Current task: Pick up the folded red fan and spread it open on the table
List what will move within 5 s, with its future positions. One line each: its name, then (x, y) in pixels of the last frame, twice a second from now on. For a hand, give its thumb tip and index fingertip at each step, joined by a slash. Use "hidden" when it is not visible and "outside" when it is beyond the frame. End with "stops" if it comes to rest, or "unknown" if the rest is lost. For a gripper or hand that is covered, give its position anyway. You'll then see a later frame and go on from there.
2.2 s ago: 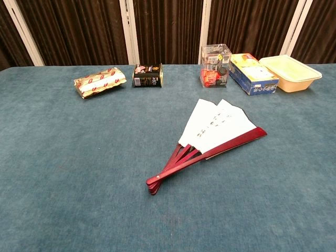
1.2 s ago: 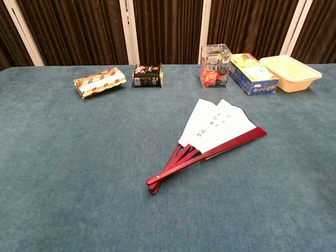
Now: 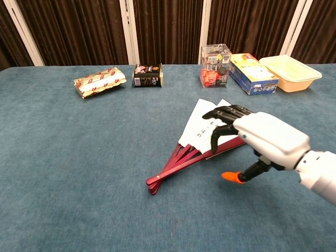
red and white folding fan: (211, 138) (211, 138) (211, 138) (210, 137) (210, 138) (209, 135) (199, 107) (185, 73) (174, 57) (169, 59) (169, 57)
left robot hand: outside outside outside outside outside outside outside outside outside (54, 46)/(76, 14) (97, 61)/(112, 43)
right robot hand: (222, 175)/(214, 153) (207, 177)/(201, 157) (195, 176)/(195, 160) (189, 172)/(190, 158) (189, 169)/(189, 156) (188, 158)/(190, 150) (180, 109)/(184, 100) (168, 48)/(174, 38) (151, 17)/(155, 6) (144, 20)/(149, 8) (144, 16)/(149, 5)

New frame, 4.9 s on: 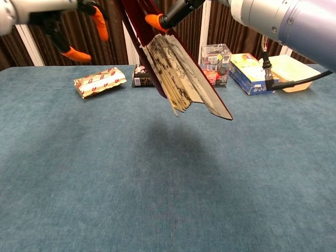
red and white folding fan: (171, 58) (159, 55) (150, 53) (149, 50) (150, 47) (159, 45) (193, 45) (202, 62) (210, 79) (225, 104) (242, 136)
left robot hand: (90, 58)/(105, 40) (116, 70)/(129, 54) (123, 79)/(133, 67) (127, 89)/(131, 78) (115, 77)/(116, 65) (95, 60)/(96, 47) (75, 46)/(73, 35) (70, 52)/(68, 42) (69, 66)/(67, 57) (60, 79)/(54, 73) (42, 96)/(43, 83)
right robot hand: (145, 18)/(150, 6) (135, 7)/(141, 1) (126, 0)/(133, 0) outside outside (178, 5)/(183, 1) (231, 23)/(237, 12) (260, 52)/(268, 42) (273, 77)/(282, 68) (285, 104)/(293, 97) (302, 142)/(308, 134)

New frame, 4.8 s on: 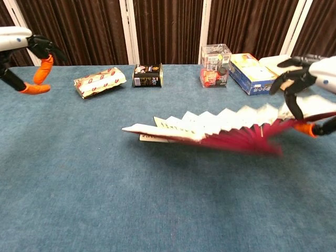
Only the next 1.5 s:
red and white folding fan: (242, 128) (242, 150) (245, 165) (245, 165)
left robot hand: (49, 88)/(37, 83) (31, 110)/(51, 83) (12, 103)/(42, 50) outside
right robot hand: (293, 125)/(301, 119) (314, 166)/(318, 157) (335, 192)/(335, 157) outside

